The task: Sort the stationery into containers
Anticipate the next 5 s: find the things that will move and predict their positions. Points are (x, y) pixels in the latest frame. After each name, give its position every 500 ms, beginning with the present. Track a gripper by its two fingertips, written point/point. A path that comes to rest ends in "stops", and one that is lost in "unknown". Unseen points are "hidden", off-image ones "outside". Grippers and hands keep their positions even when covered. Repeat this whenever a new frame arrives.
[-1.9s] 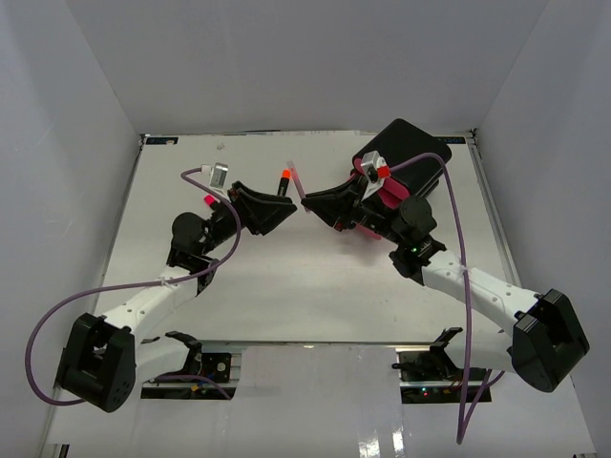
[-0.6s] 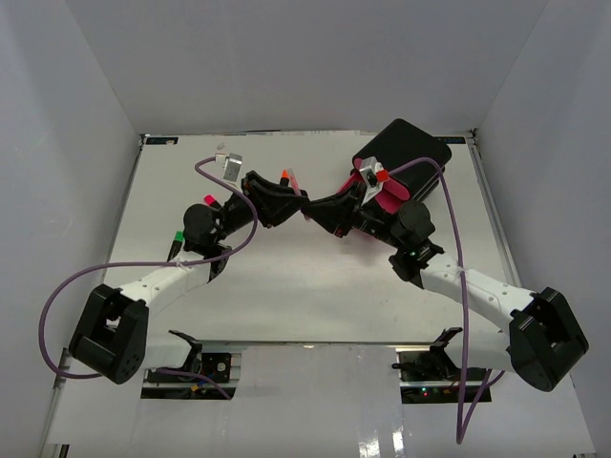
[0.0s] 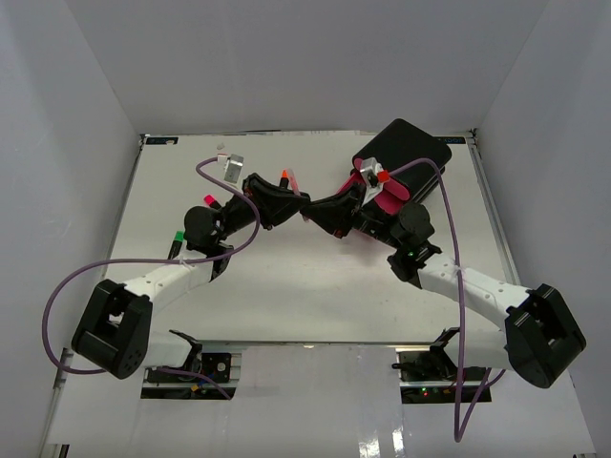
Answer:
thin pink pen: (298, 196) (297, 204) (295, 219) (294, 227) (294, 229) stops
robot's left gripper: (310, 197)/(310, 200) (310, 208)/(311, 210) (304, 220)/(305, 223) (302, 231)/(304, 234) stops
robot's right gripper: (301, 206)/(302, 205) (313, 229)/(325, 211) (325, 218)/(344, 195) (300, 185)/(320, 165) (281, 200)/(296, 187) (282, 204)/(289, 198) (283, 204)/(288, 200) (283, 203)/(286, 201) (284, 208)/(287, 206) stops

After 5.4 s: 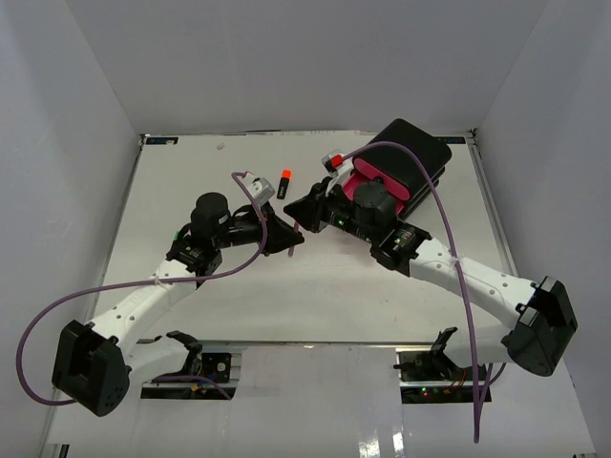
thin pink pen: (294, 234) (295, 233) (296, 229) (296, 230) (297, 236) (300, 239) (321, 223) (356, 210) (359, 212) hidden hidden
robot's left gripper: (302, 233)/(303, 235) (302, 231)/(303, 234) (303, 227)/(304, 229) (303, 228)/(305, 230) (300, 232)/(301, 234) (293, 226)/(299, 239) (286, 227)/(298, 245) (252, 220)/(278, 226) (232, 225)/(262, 229) (211, 220)/(243, 220) (199, 218)/(232, 216)
robot's right gripper: (284, 211)/(287, 210) (285, 212)/(287, 210) (284, 208)/(287, 206) (285, 208)/(288, 206) (281, 208)/(284, 206) (285, 216)/(288, 215) (308, 199)/(311, 197) (353, 182)/(356, 180) (342, 197)/(362, 180) (327, 191)/(351, 170) (325, 238)/(347, 222)

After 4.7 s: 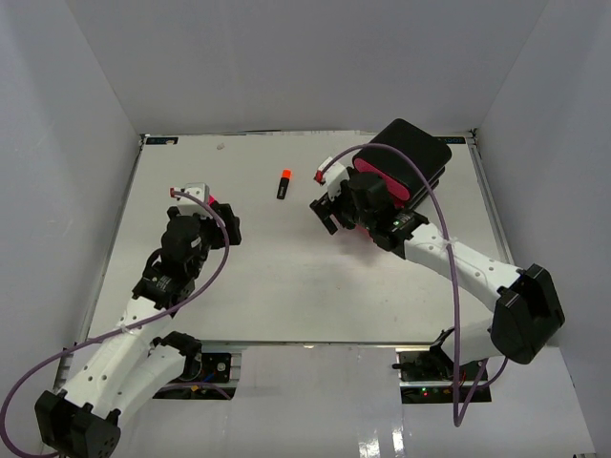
pink drawer with black knob: (368, 201) (368, 201) (368, 201) (371, 198) (373, 197) (375, 195) (381, 189) (388, 182) (392, 178) stops
robot's right gripper: (320, 213)/(341, 192) (326, 236)/(350, 225) (334, 231)/(357, 231) (336, 228)/(353, 232) (342, 227)/(355, 231) (349, 226)/(353, 227) (356, 212)/(360, 214) (359, 205)/(366, 206) (361, 199)/(373, 200) (359, 192)/(383, 192) (355, 194)/(386, 191)

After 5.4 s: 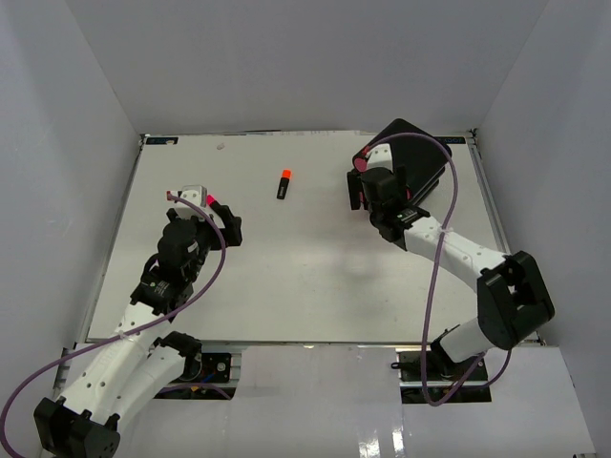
pink drawer with black knob: (398, 163) (398, 163) (398, 163) (398, 163) (398, 163) (398, 163) (397, 164) (389, 173) (377, 184) (372, 189) (372, 189)
robot's left gripper: (206, 218)/(239, 217) (207, 218)/(240, 218) (208, 218)/(240, 218) (208, 218)/(240, 218) (208, 218)/(240, 218) (208, 218)/(240, 218) (208, 218)/(240, 218) (208, 218)/(240, 218) (207, 218)/(240, 217) (208, 219)/(240, 218) (199, 233)/(231, 229)
robot's right gripper: (360, 191)/(391, 187) (362, 185)/(386, 173) (368, 181)/(381, 169) (369, 180)/(379, 169) (370, 186)/(380, 175) (372, 186)/(380, 177) (374, 184)/(380, 178) (364, 193)/(370, 187) (350, 212)/(356, 206) (341, 221)/(359, 202) (339, 218)/(371, 200)

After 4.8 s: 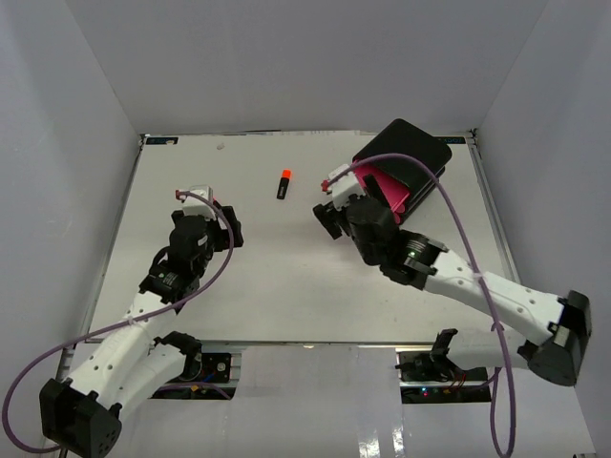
black highlighter with green cap: hidden hidden (175, 251) (176, 250) (180, 248) (186, 246) (193, 246) (254, 232) (273, 224) (278, 224) (289, 223)
robot's left gripper: (206, 224)/(238, 222) (174, 244)/(204, 234) (161, 251)/(188, 239) (165, 253)/(188, 244) (178, 248)/(195, 241) (174, 243)/(188, 235) (183, 240)/(190, 235) (256, 220)/(262, 218) (272, 215)/(277, 213) (276, 218)/(281, 216) (278, 218)/(283, 216)
robot's right gripper: (332, 209)/(363, 189) (333, 249)/(360, 228) (327, 272)/(349, 249) (327, 270)/(350, 248) (328, 269)/(351, 247) (329, 268)/(353, 246) (327, 269)/(350, 247) (292, 263)/(314, 240) (272, 247)/(295, 229) (268, 240)/(286, 227) (279, 234)/(282, 232)

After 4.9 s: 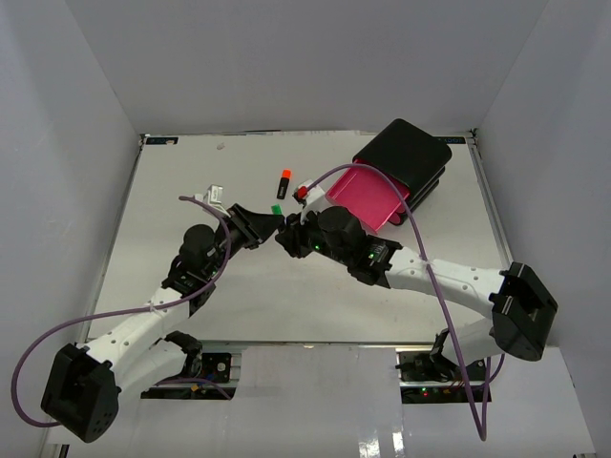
black highlighter with green cap: (282, 225) (316, 217) (354, 203) (364, 198) (358, 210) stops
black highlighter with pink cap: hidden hidden hidden (217, 208) (217, 208) (217, 208) (217, 208) (219, 214) (222, 222) (244, 226) (245, 229)
robot's left gripper: (278, 218)/(283, 216) (271, 221)/(288, 215) (224, 197)/(250, 190) (215, 238)/(241, 230) (213, 241)/(239, 231) (206, 221)/(231, 206) (200, 209)/(222, 195) (201, 204)/(214, 197) (212, 214)/(219, 209) (238, 208)/(245, 205) (238, 210)/(245, 207)
robot's right gripper: (275, 236)/(282, 232) (293, 232)/(297, 230) (363, 206)/(367, 205) (364, 203)/(369, 200) (356, 200)/(376, 187) (377, 202)/(409, 189) (369, 215)/(399, 201) (366, 217)/(395, 203) (352, 230)/(378, 210) (291, 246)/(312, 226) (246, 226)/(269, 212)

